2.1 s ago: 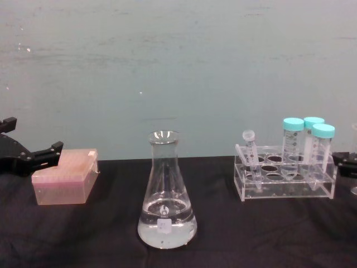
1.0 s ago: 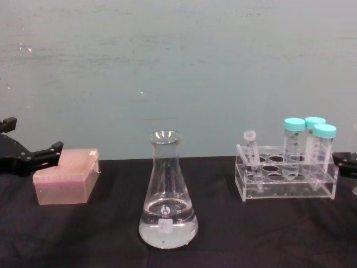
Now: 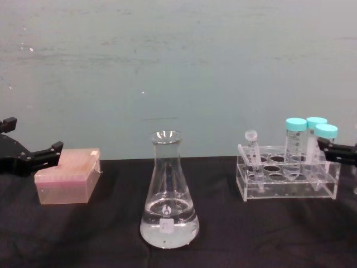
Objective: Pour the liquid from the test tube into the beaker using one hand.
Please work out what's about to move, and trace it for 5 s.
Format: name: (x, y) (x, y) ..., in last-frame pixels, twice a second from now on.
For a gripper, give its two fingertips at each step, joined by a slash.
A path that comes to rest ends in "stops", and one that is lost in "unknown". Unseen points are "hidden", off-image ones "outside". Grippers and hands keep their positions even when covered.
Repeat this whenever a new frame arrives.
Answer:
right gripper: (321, 143)/(356, 114) (298, 137)/(332, 110) (282, 140)/(311, 113) (268, 143)/(294, 116) (255, 150)/(280, 122) (249, 157)/(273, 129) (246, 158)/(269, 130) (243, 159)/(266, 132) (241, 159)/(264, 131) (239, 158)/(263, 131) (242, 155)/(259, 134)

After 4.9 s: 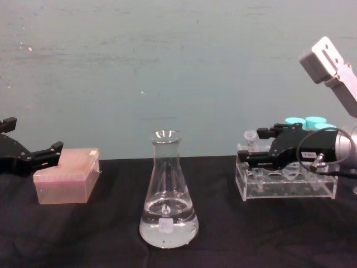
small clear test tube: (255, 161) (256, 159) (257, 157) (256, 145) (257, 116) (252, 99) (238, 92) (223, 89) (215, 90) (207, 93) (201, 96)
right gripper: (241, 156)/(260, 133) (245, 151)/(258, 136) (246, 148)/(257, 137) (246, 136)/(257, 127) (248, 107)/(259, 98) (243, 91)/(254, 82) (228, 87)/(240, 77) (211, 87)/(222, 75) (200, 90)/(210, 77) (191, 96)/(200, 80) (184, 99)/(190, 83)

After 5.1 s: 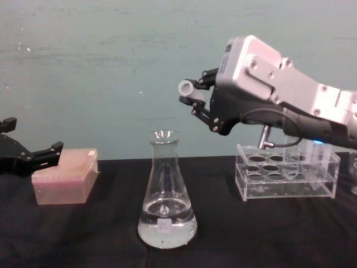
small clear test tube: (200, 96) (195, 101) (192, 105) (191, 106) (189, 107) (189, 106) (189, 107) (188, 105) (187, 103) (185, 101) (185, 101)
right gripper: (183, 100)/(189, 83) (178, 106)/(182, 90) (175, 111)/(178, 95) (174, 115)/(176, 98) (173, 118)/(173, 101) (175, 118)/(173, 102) (177, 120)/(174, 104) (178, 118)/(174, 102) (178, 116)/(172, 100) stops

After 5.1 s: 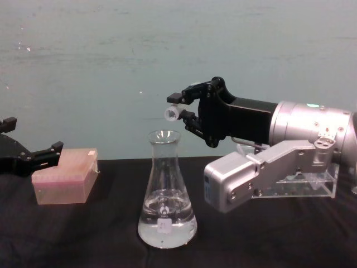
small clear test tube: (185, 100) (201, 93) (251, 73) (270, 89) (264, 98) (259, 111) (257, 124) (258, 132) (258, 140) (258, 148) (255, 155)
right gripper: (178, 114)/(170, 99) (184, 99)/(186, 83) (239, 68)/(250, 56) (261, 77)/(273, 69) (255, 86)/(267, 78) (250, 98)/(262, 90) (248, 111)/(260, 104) (248, 120)/(260, 112) (249, 128)/(260, 120) (247, 132)/(260, 123) (245, 134)/(258, 121)

